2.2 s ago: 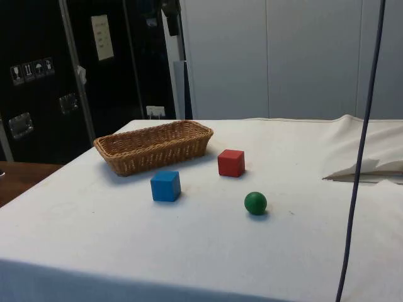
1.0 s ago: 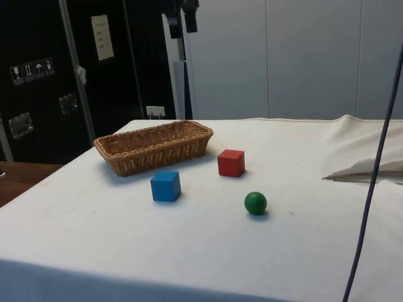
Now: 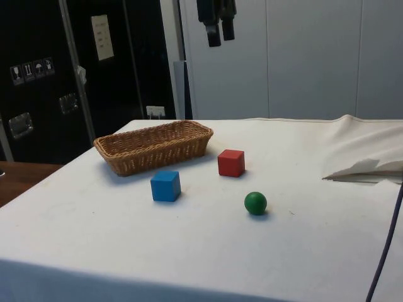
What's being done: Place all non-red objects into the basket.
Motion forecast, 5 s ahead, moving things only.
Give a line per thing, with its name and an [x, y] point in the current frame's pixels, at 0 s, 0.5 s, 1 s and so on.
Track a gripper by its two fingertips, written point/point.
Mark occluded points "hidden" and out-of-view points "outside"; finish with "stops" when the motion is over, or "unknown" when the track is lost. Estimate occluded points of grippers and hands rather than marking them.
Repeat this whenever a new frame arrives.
robot gripper: [215, 45]/[229, 38] [227, 63]/[241, 55] [236, 77]/[248, 68] [243, 108]/[253, 96] [250, 138]/[259, 123] [256, 165]/[263, 147] [259, 180]/[264, 162] [260, 185]/[264, 167] [260, 190]/[264, 171] [258, 199]/[262, 180] [256, 209]/[259, 188]

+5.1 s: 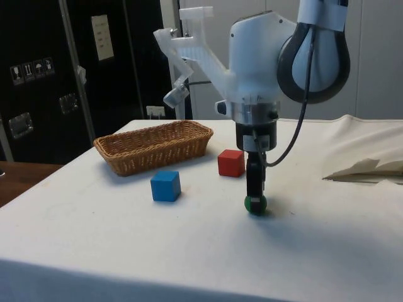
green ball: [256, 203] [256, 203] [256, 203] [256, 203] [256, 202] [255, 199] [255, 195] [252, 175] [237, 152] [217, 137] [197, 122]
robot gripper: [256, 211]/[259, 189] [253, 194]/[256, 176] [254, 199]/[257, 179] [255, 206]/[257, 186] [256, 208]/[257, 194] [256, 206]/[257, 196] [256, 205]/[256, 194] [252, 186]/[253, 176] [237, 162]/[239, 153] [216, 146]/[220, 138] [195, 131]/[200, 125]

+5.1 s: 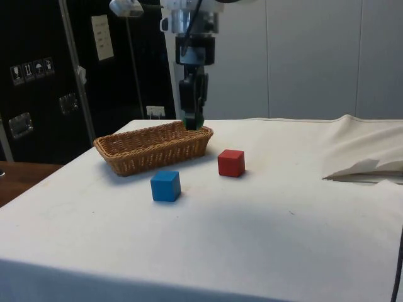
green ball: [193, 120] [173, 116] [166, 115] [168, 118] [177, 120] [176, 120] [176, 126] [171, 136] [160, 144] [153, 149] [156, 150]
robot gripper: [191, 128]/[196, 122] [171, 124]/[177, 118] [163, 123]/[170, 117] [165, 125]/[172, 120] [174, 128]/[180, 122] [172, 127]/[179, 122] [173, 133]/[180, 127] [173, 137]/[183, 128] [170, 134]/[183, 123] [162, 115]/[176, 106] [158, 103]/[172, 94]

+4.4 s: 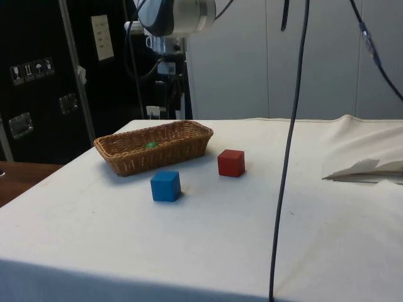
robot gripper: [164, 118]/[177, 109] [157, 103]/[171, 94] [159, 102]/[172, 94] [158, 105]/[172, 97] [155, 115]/[168, 106] [152, 125]/[165, 114] [152, 136]/[165, 124] [154, 149]/[168, 136] [157, 162]/[172, 148] [157, 175]/[172, 159] [156, 186]/[172, 169]

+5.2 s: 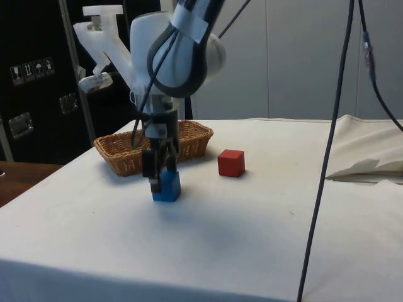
blue cube: [166, 186] [166, 186] [166, 186] [165, 186] [160, 173] [152, 152] [144, 134] [138, 128] [139, 127] [139, 132] [138, 138]
robot gripper: [156, 191]/[172, 173] [154, 190]/[171, 172] [157, 191]/[170, 175] [160, 191]/[169, 177] [154, 178]/[164, 165] [145, 156]/[156, 144] [137, 137]/[148, 126] [131, 132]/[143, 122] [132, 130]/[143, 120] [132, 135]/[143, 125] [131, 141]/[142, 131]

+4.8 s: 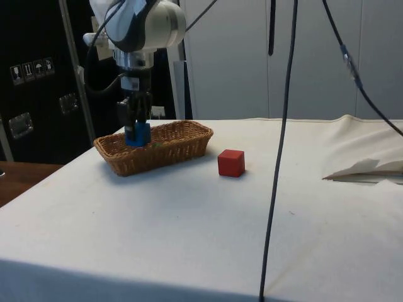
blue cube: [138, 135] [137, 142] [138, 148] stops
robot gripper: [131, 138]/[142, 128] [130, 145]/[142, 135] [127, 146]/[145, 135] [124, 130]/[143, 120] [121, 115]/[142, 106] [124, 104]/[145, 97] [131, 95]/[153, 90] [140, 91]/[160, 87] [149, 89]/[168, 85] [158, 88]/[175, 84] [161, 88]/[179, 83]

